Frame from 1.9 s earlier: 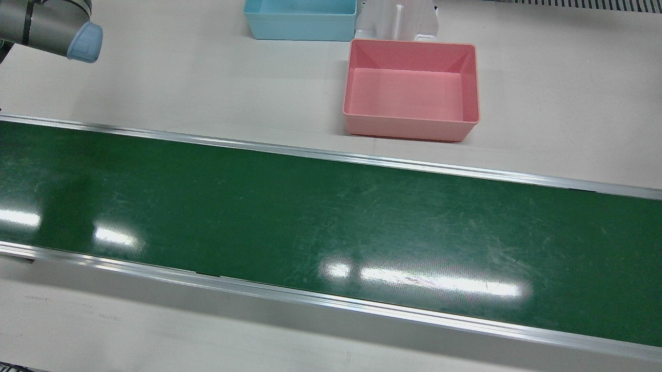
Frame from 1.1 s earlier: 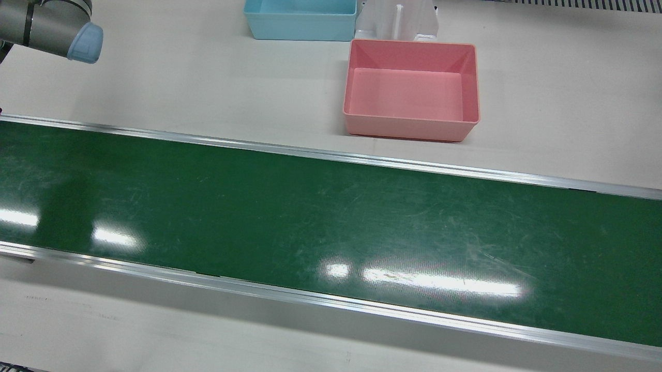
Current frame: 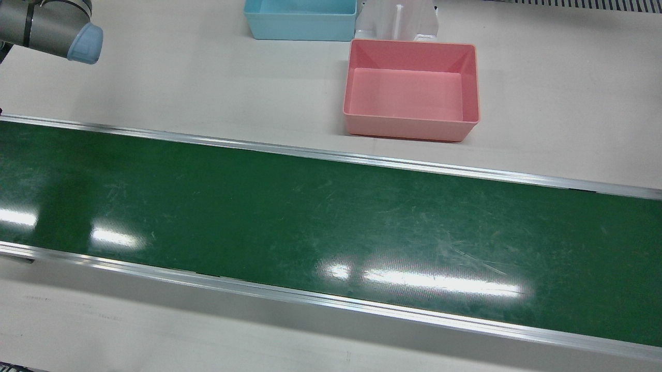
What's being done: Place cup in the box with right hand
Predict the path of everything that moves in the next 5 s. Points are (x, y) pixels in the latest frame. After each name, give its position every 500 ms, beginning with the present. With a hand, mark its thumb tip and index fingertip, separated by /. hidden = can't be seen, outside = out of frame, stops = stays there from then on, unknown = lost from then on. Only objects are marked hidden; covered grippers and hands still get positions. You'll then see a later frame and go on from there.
light blue plastic cup: hidden hidden hidden hidden (659, 266) (655, 262) (652, 258) (644, 254) (634, 251) (619, 249) (605, 246)

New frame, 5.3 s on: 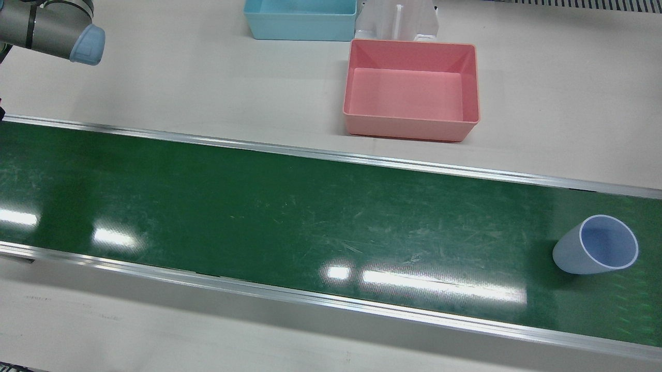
light blue plastic cup: (596, 245) (580, 243) (565, 240) (550, 238) (535, 236) (520, 234) (505, 232) (490, 230) (475, 228) (461, 226) (446, 224)

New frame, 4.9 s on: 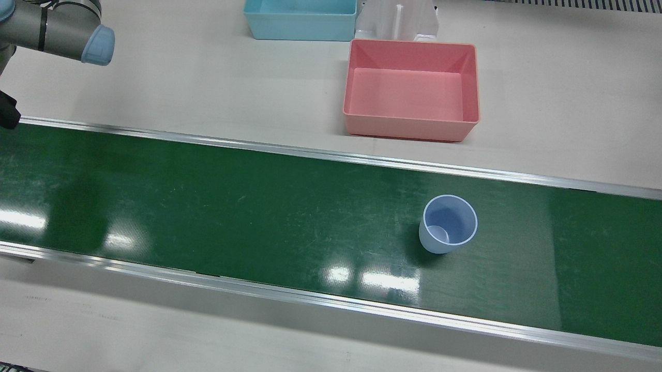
light blue plastic cup: (448, 224) (433, 222) (418, 219) (403, 217) (388, 215) (374, 213) (359, 211) (344, 209) (329, 207) (315, 205) (302, 204)
five-fingered robot hand: outside outside (112, 146)/(44, 238) (124, 150)/(56, 242) (146, 158)/(78, 251) (164, 160)/(103, 252) (182, 162)/(129, 253) (199, 154)/(158, 246) (215, 148)/(183, 240) (230, 151)/(202, 240) (244, 155)/(221, 239)

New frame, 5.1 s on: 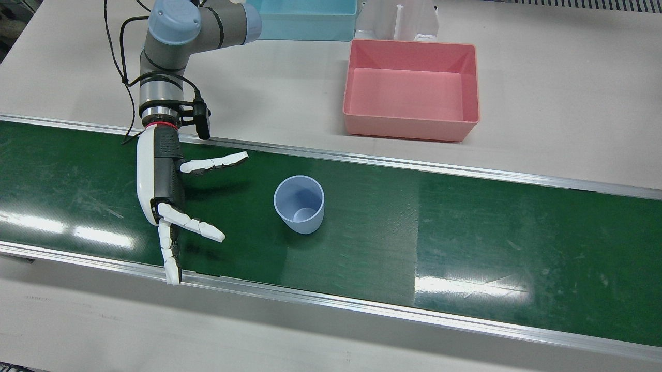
light blue plastic cup: (300, 204) (285, 201) (272, 200) (258, 198) (245, 197) (233, 195) (238, 183) (246, 167) (278, 111) (321, 66) (353, 59)
five-fingered robot hand: (246, 155)/(223, 239) (255, 156)/(233, 239) (261, 160)/(240, 237) (265, 159)/(245, 237) (268, 158)/(247, 239) (269, 160)/(247, 240) (274, 155)/(255, 215) (281, 146)/(266, 187) (309, 105)/(304, 123) (337, 58)/(356, 75) (361, 50)/(384, 68)

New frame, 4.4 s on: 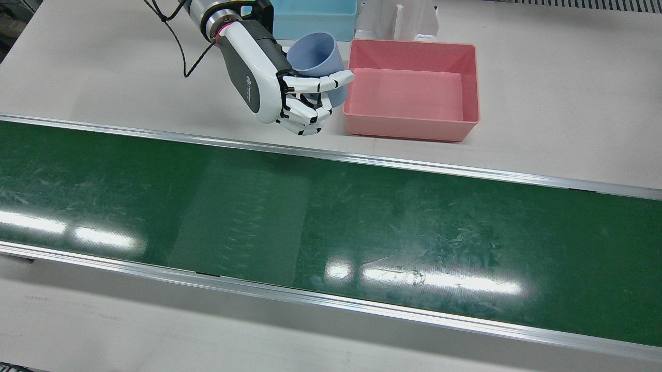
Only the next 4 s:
light blue plastic cup: (318, 67) (350, 60) (371, 58) (382, 62) (397, 77) (415, 103) (423, 115) stops
five-fingered robot hand: (334, 59)/(353, 75) (359, 51)/(381, 68) (373, 49)/(399, 68) (377, 52)/(408, 75) (378, 52)/(413, 75) (376, 48)/(415, 71) (319, 63)/(333, 98) (222, 92)/(187, 148) (134, 118)/(55, 193)

